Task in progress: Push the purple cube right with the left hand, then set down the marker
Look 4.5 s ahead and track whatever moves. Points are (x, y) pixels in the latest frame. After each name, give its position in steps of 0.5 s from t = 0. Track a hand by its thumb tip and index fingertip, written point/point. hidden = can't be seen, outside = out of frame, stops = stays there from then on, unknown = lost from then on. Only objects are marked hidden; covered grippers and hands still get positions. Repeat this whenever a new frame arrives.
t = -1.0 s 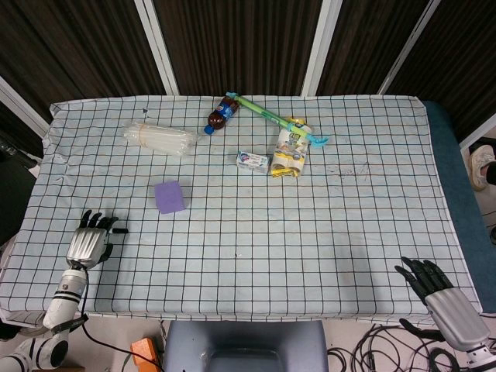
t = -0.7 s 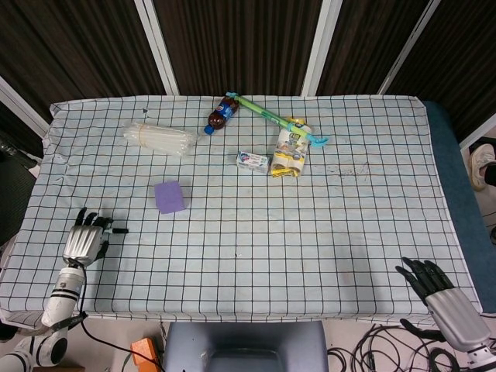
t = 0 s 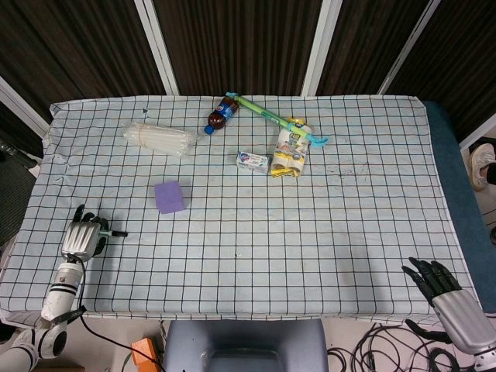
purple cube: (169, 197) (169, 197) (169, 197) (175, 197) (196, 197) (234, 205) (242, 208) stops
green marker with black cap: (104, 232) (104, 228) (113, 207) (135, 203) (160, 200) (198, 206) (181, 206) (145, 219) (138, 223) (138, 222)
left robot hand: (104, 236)/(106, 222) (103, 231)/(104, 218) (113, 209)/(113, 198) (137, 205)/(136, 193) (162, 203)/(161, 191) (198, 208)/(199, 196) (181, 208)/(182, 196) (146, 222)/(146, 209) (137, 233)/(140, 206) (106, 268)/(107, 230)

